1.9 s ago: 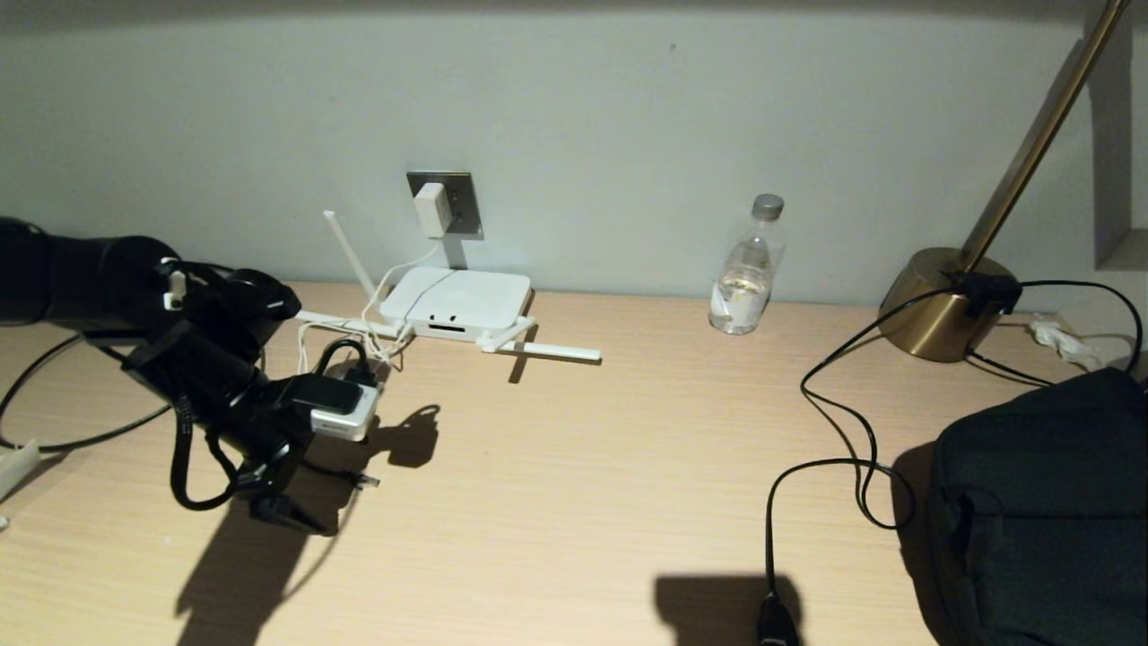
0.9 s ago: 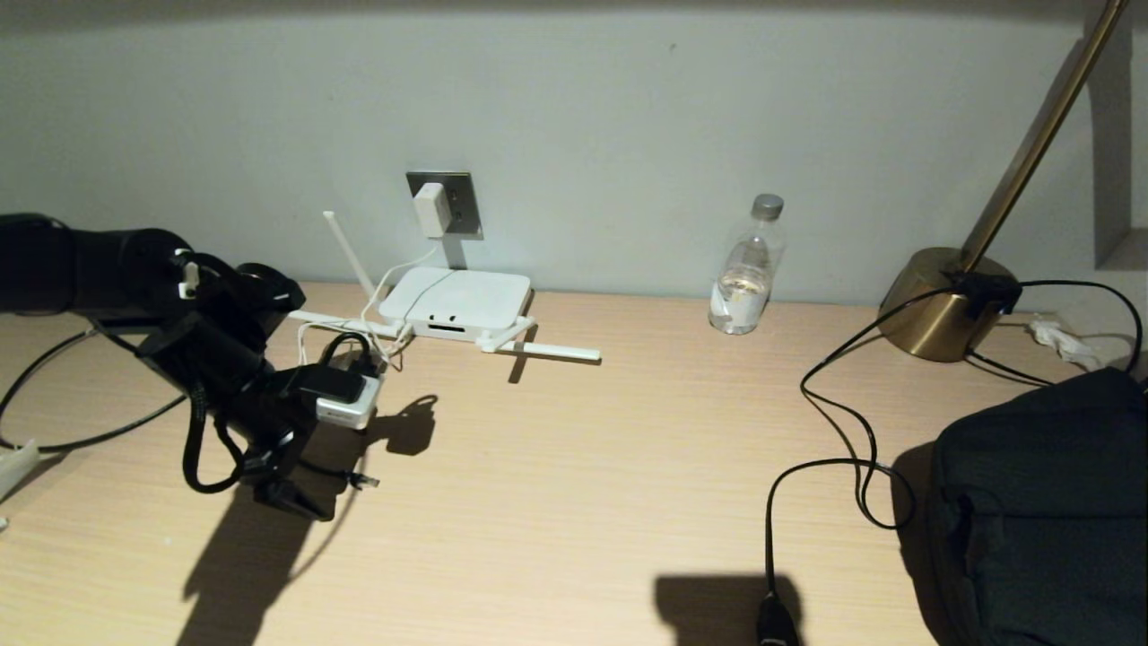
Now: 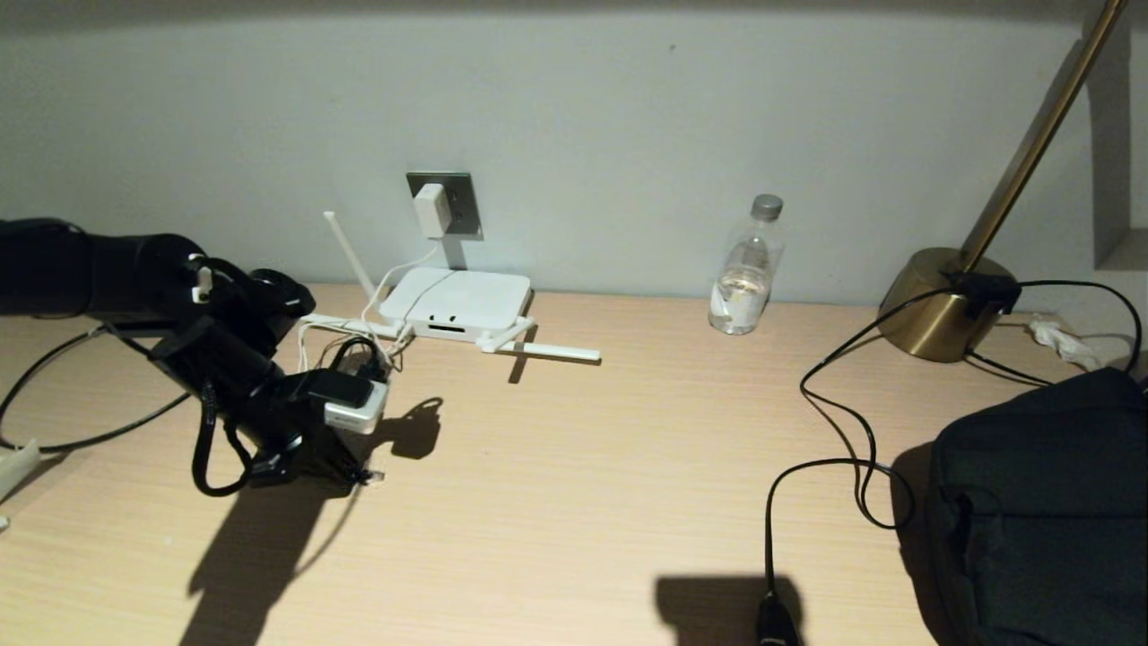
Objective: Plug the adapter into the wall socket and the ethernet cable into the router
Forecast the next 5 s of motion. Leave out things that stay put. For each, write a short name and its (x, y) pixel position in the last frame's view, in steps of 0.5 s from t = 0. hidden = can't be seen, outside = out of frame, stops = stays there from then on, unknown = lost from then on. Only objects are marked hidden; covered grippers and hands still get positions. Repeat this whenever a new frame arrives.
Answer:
black ethernet cable: (147, 413) (148, 412) (158, 402) (173, 395) (182, 391) (201, 388) (209, 388) (216, 389) stops
robot's left gripper: (327, 465) (317, 465) (331, 418) (351, 368) (350, 352) (417, 356) (433, 374) (458, 384) (458, 382) stops
robot's right gripper: outside outside outside outside (957, 381) (775, 357) (698, 368) (624, 372) (589, 376) (572, 371) (555, 374)

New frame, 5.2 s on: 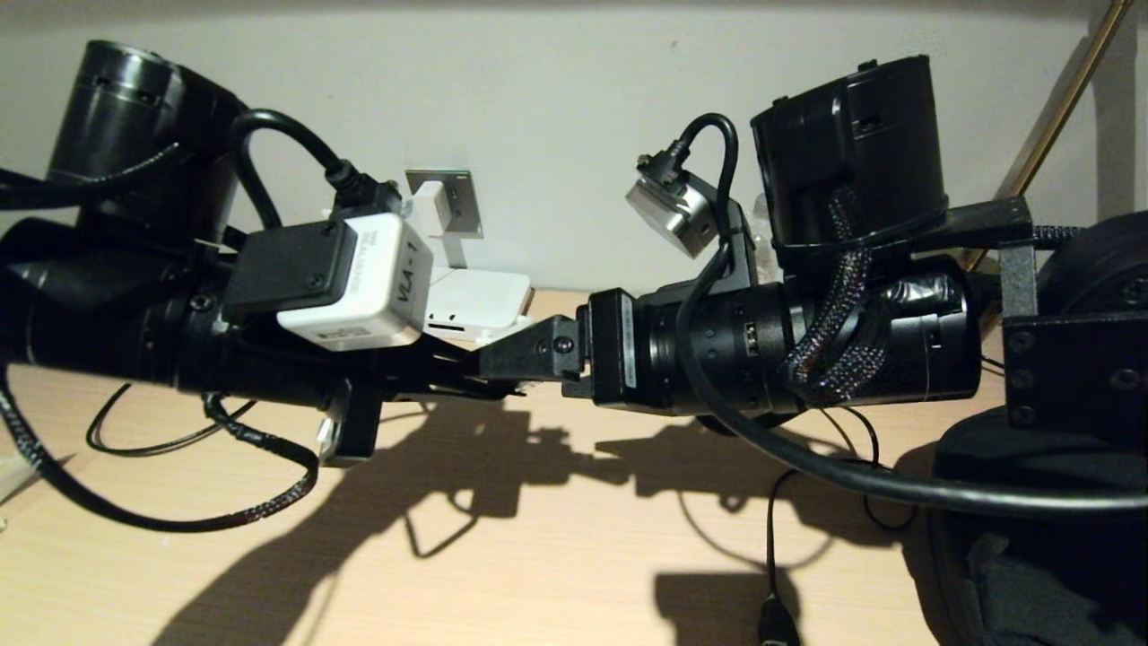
black ethernet cable: (219, 389) (219, 389) (221, 389) (223, 389) (230, 388) (251, 366) (271, 330) (265, 316) (257, 317) (251, 325) (244, 329)
robot's left gripper: (463, 378) (464, 380) (471, 377) (471, 385) (468, 383) (420, 357) (341, 288) (312, 240) (309, 241) (310, 240) (303, 277)
robot's right gripper: (553, 376) (556, 375) (556, 377) (557, 380) (556, 378) (558, 346) (510, 244) (474, 266) (473, 267) (450, 278) (446, 271)

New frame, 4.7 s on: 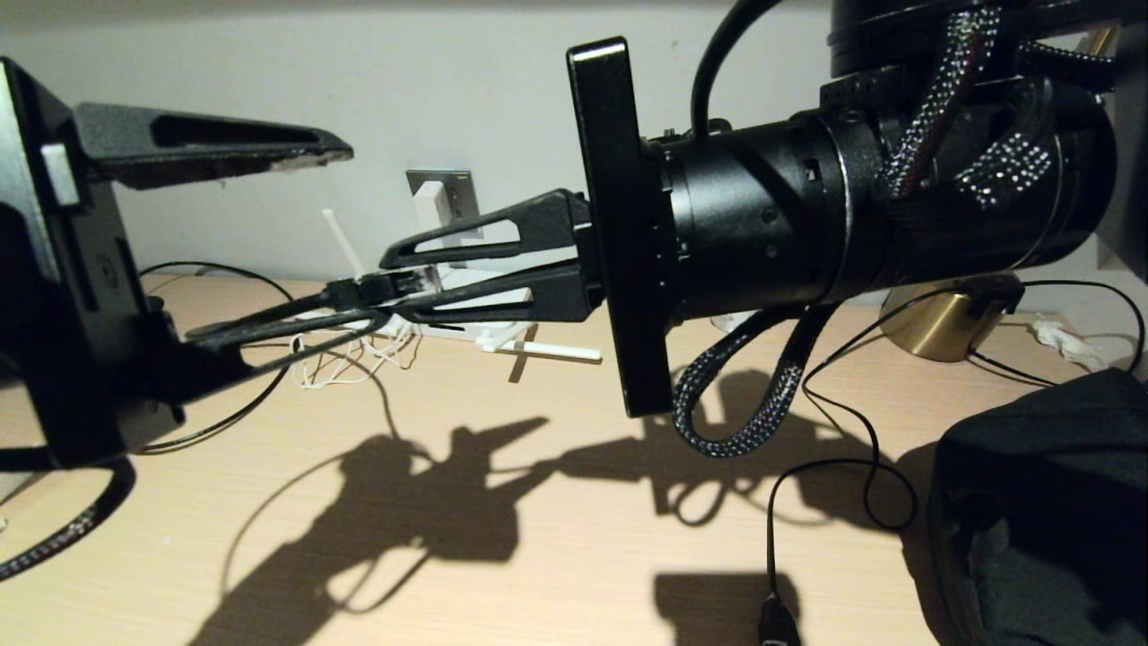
black ethernet cable: (248, 328) (242, 330) (237, 330) (230, 335) (227, 336) (231, 329) (205, 339) (182, 340) (165, 341) (166, 346) (168, 351)
robot's left gripper: (308, 246) (289, 291) (282, 292) (280, 305) (279, 320) (268, 317) (207, 302) (74, 281) (99, 300) (124, 311) (128, 323)
robot's right gripper: (448, 279) (445, 274) (445, 270) (443, 274) (443, 274) (439, 274) (419, 274) (375, 280) (344, 266) (342, 276) (341, 277)

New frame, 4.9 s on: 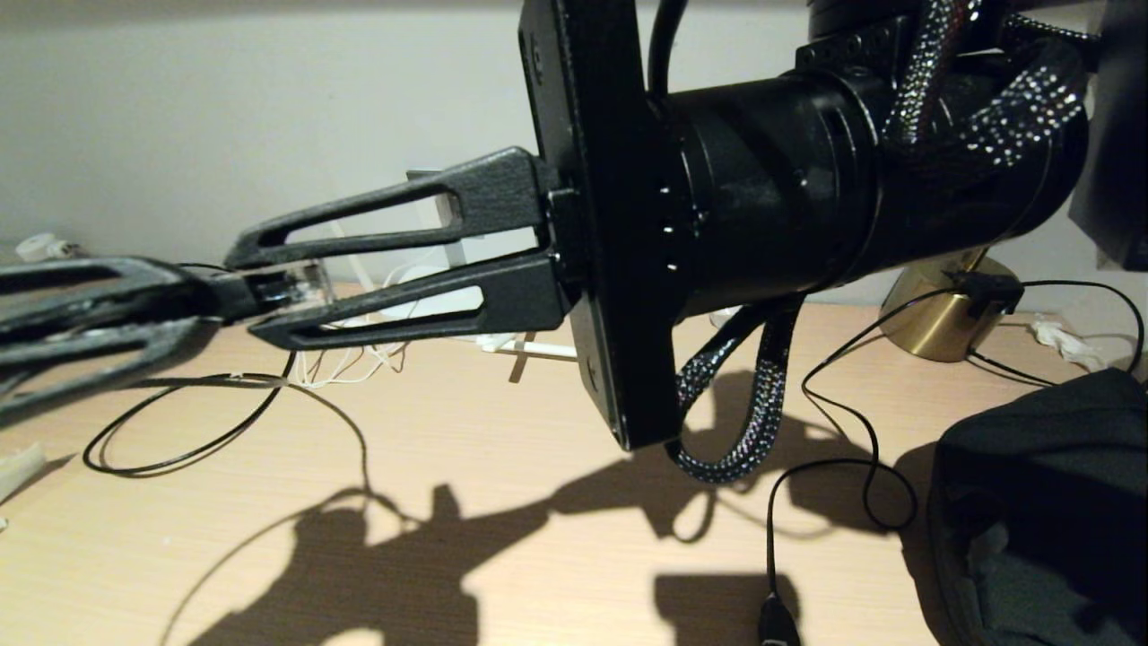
black ethernet cable: (169, 352) (167, 349) (166, 346) (165, 345) (165, 345) (170, 351) (172, 357) (169, 354) (186, 355) (208, 357) (230, 359)
robot's left gripper: (129, 322) (127, 338) (117, 337) (110, 332) (123, 342) (128, 345) (122, 349) (103, 348) (121, 304) (194, 344) (279, 376)
robot's right gripper: (341, 278) (338, 269) (340, 272) (340, 271) (340, 273) (342, 277) (335, 272) (328, 277) (549, 225) (936, 341) (1068, 515)

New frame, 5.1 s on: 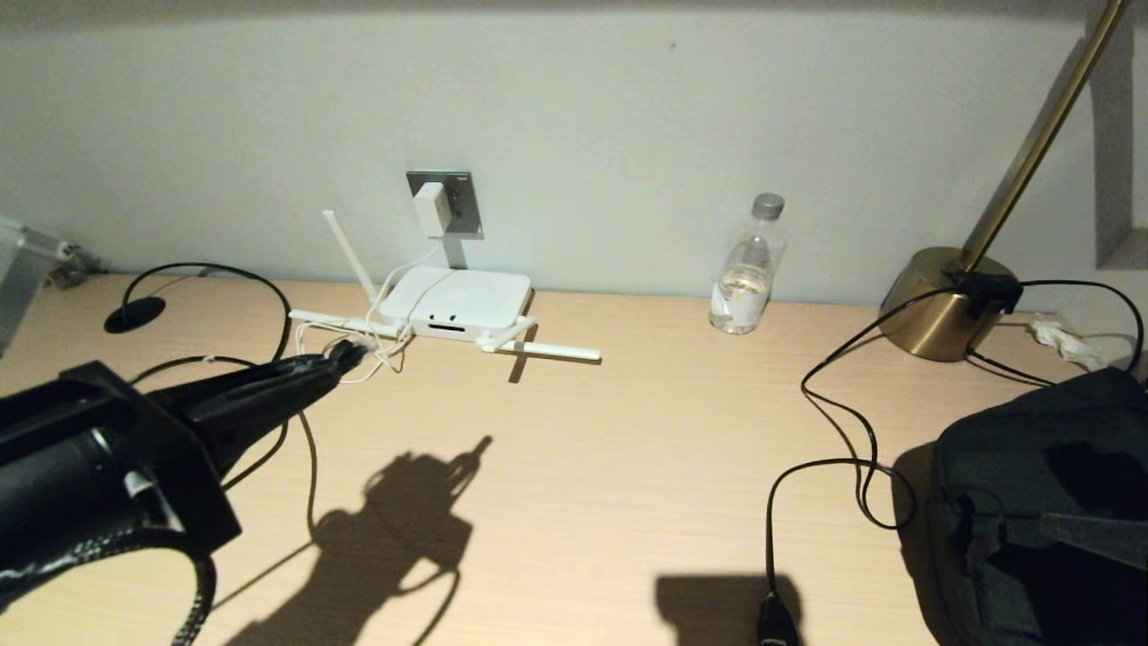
robot's left gripper: (281, 377) (304, 426) (304, 420) (321, 412) (340, 412) (373, 385) (399, 364) (425, 373) (429, 353) stops
robot's right gripper: (1087, 532) outside outside outside outside outside stops

